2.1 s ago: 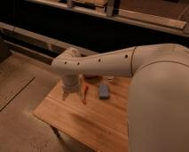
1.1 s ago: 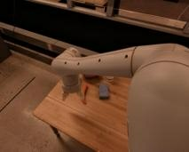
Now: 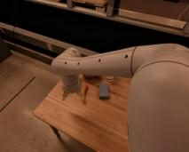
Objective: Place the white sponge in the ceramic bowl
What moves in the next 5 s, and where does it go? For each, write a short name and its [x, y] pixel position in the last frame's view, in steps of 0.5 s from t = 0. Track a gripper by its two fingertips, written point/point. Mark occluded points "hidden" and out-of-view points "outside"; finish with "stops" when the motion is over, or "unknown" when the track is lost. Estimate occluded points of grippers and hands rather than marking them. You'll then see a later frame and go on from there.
gray-blue sponge: [104, 92] [104, 92] [104, 92] [104, 92] [104, 92] [104, 92] [104, 92] [104, 92] [103, 91] [103, 90] [103, 83]
robot's right gripper: [66, 100]/[84, 98] [66, 97]/[85, 95] [82, 82]/[100, 86] [96, 85]/[113, 89] [102, 85]/[119, 89] [99, 86]/[115, 89] [95, 90]/[111, 93] [96, 92]/[111, 94] [100, 94]/[106, 95] [103, 95]/[104, 95] [100, 81]/[102, 81]

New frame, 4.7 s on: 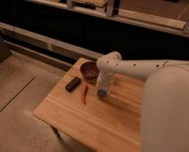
gray-blue sponge: [102, 90] [103, 79] [103, 68] [103, 61] [99, 59] [95, 60] [93, 61] [91, 63] [92, 64] [92, 65] [92, 66]
robot's right gripper: [102, 90]/[103, 90] [100, 77]/[101, 77] [104, 69]/[105, 69] [104, 61]/[106, 61] [99, 60]/[101, 60] [96, 61]/[97, 61] [94, 62]/[95, 62] [92, 65]/[93, 65] [93, 66]/[94, 66] [93, 68]/[94, 68] [93, 69]/[94, 69]

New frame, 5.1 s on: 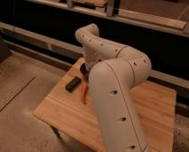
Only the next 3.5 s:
gray-blue sponge: [92, 67] [92, 68] [92, 68] [91, 69] [91, 70] stops
robot's right gripper: [93, 69]/[94, 69] [93, 70]/[94, 70] [88, 71]/[98, 69] [85, 71]/[102, 68] [85, 71]/[102, 68] [84, 68]/[102, 64] [83, 64]/[101, 61] [83, 64]/[101, 61]

